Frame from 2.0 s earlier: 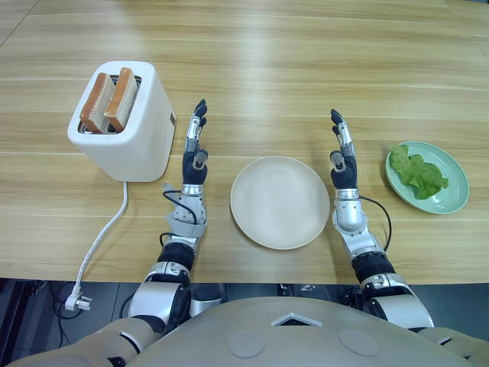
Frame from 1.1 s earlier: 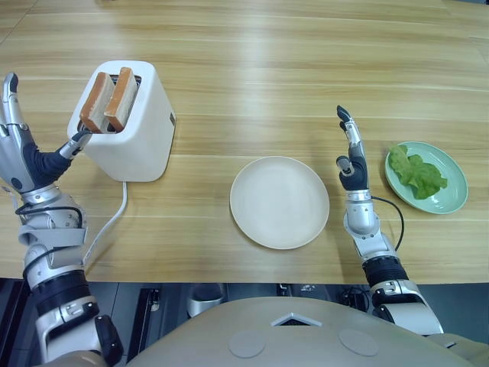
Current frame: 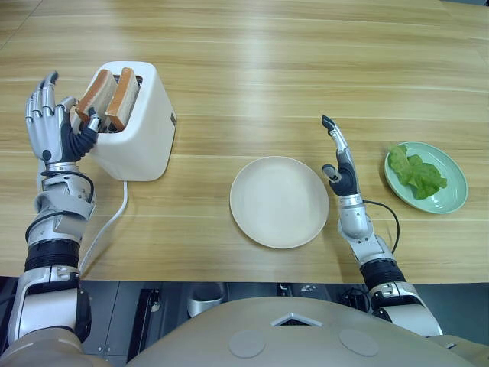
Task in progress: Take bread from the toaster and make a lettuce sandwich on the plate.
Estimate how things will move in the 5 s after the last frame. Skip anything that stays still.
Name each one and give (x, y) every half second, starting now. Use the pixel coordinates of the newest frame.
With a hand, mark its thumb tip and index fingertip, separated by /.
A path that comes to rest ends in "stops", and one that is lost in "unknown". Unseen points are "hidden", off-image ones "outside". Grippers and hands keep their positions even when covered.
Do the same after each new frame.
white bread slice: (98, 103) (43, 76) (204, 154) (281, 195) (282, 200) (274, 202) stops
white bread slice: (123, 102) (123, 102) (123, 102) (123, 102) (123, 102) (123, 102) (123, 102) (123, 102) (123, 102) (123, 102) (118, 93)
green lettuce leaf: (417, 172) (417, 172) (417, 172) (417, 172) (419, 169) (423, 161) (388, 151) (318, 169) (275, 188) stops
round beige plate: (280, 203) (280, 203) (280, 203) (282, 202) (274, 199) (267, 202) stops
left robot hand: (92, 110)/(77, 102) (2, 81)/(0, 65) (179, 137)/(174, 126) (265, 170)/(259, 163) (267, 181)/(263, 161) (238, 181)/(227, 123) (211, 176)/(190, 110) (164, 148)/(113, 84) (132, 125)/(72, 72) (139, 122)/(99, 88) (114, 106)/(96, 94)
right robot hand: (325, 167)/(323, 119) (325, 167)/(325, 119) (392, 155)/(420, 117) (406, 161)/(444, 134) (400, 174)/(430, 158) (417, 176)/(430, 161) (395, 159)/(405, 143) (328, 172)/(331, 159) (288, 193)/(287, 175) (285, 223)/(283, 173) (293, 216)/(293, 164)

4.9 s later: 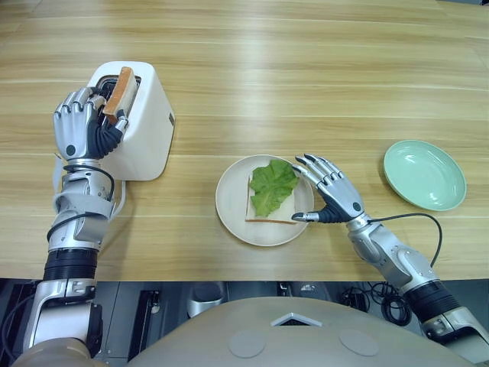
white bread slice: (274, 202) (274, 202) (274, 202) (274, 202) (273, 197) (267, 193) (264, 193) (267, 189) (265, 163) (262, 136) (266, 124)
white bread slice: (122, 100) (100, 66) (200, 122) (276, 187) (277, 194) (269, 189) (266, 188) (270, 183) (267, 158) (264, 134) (267, 121)
green lettuce leaf: (273, 187) (273, 187) (273, 187) (273, 187) (272, 182) (266, 179) (262, 178) (265, 174) (264, 151) (264, 128) (267, 116)
round beige plate: (266, 201) (266, 201) (266, 201) (266, 201) (266, 197) (259, 194) (256, 193) (259, 188) (259, 160) (260, 131) (263, 120)
left robot hand: (122, 112)/(105, 100) (82, 79)/(59, 68) (176, 120)/(162, 108) (258, 170)/(254, 157) (262, 173)/(259, 163) (259, 169)/(252, 160) (237, 163)/(233, 116) (241, 193)/(241, 165) (246, 180)/(242, 163) (251, 167)/(244, 161) (259, 150)/(254, 134)
right robot hand: (293, 217)/(293, 166) (292, 212)/(295, 158) (310, 198)/(321, 139) (308, 211)/(312, 147) (288, 242)/(275, 183) (273, 246)/(256, 198) (271, 235)/(258, 193) (287, 207)/(282, 175) (276, 187)/(277, 168) (264, 167)/(272, 161) (270, 158)/(277, 143)

